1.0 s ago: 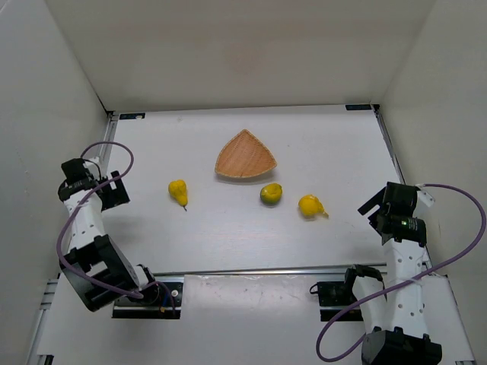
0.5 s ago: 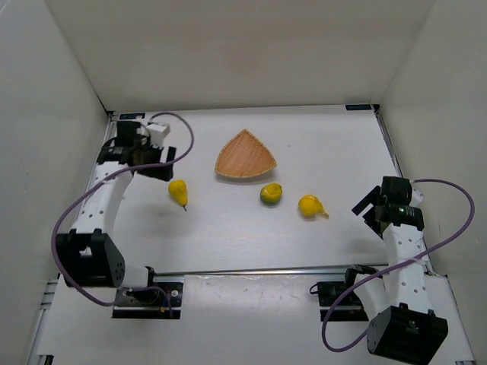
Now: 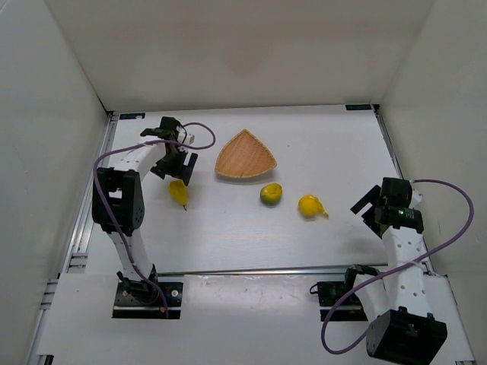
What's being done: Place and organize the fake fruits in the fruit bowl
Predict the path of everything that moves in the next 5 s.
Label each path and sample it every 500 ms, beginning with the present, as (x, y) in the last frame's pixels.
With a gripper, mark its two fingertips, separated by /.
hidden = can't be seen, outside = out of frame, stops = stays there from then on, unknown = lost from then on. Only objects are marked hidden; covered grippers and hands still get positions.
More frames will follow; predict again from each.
slender yellow pear with dark stem: (178, 192) (179, 189) (207, 167) (243, 149) (248, 155) (243, 155) (241, 155) (240, 155) stops
round yellow pear: (311, 206) (311, 206) (311, 206) (311, 206) (311, 206) (308, 207) (300, 168) (260, 151) (253, 160) stops
robot's left gripper: (166, 178)/(187, 184) (172, 192)/(186, 197) (189, 164)/(203, 172) (234, 142)/(247, 152) (226, 144)/(243, 157) (170, 168)/(192, 178) (155, 182)/(178, 190) (155, 184)/(178, 191) (155, 184)/(178, 191) (150, 198)/(173, 204) (109, 214)/(134, 210)
robot's right gripper: (358, 213)/(380, 233) (354, 206)/(376, 225) (345, 198)/(367, 214) (310, 192)/(334, 197) (297, 197)/(321, 199) (297, 206)/(312, 208) (291, 167)/(307, 170) (250, 146)/(264, 147) (249, 154)/(273, 152) (258, 198)/(281, 193) (263, 195)/(277, 193)

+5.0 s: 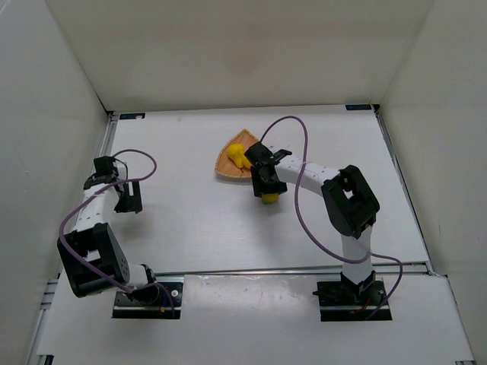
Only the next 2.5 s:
green-yellow citrus fruit: (270, 194) (253, 177) (230, 158) (231, 166) stops
robot's left gripper: (110, 214)/(136, 211) (110, 208)/(135, 205) (117, 206)/(142, 203) (118, 206)/(143, 204) (107, 190)/(132, 183) (101, 188)/(125, 176)
robot's right gripper: (262, 195)/(278, 193) (248, 181)/(262, 177) (220, 163)/(240, 159) (233, 151)/(258, 146) (338, 187)/(364, 198) (343, 191)/(369, 204)

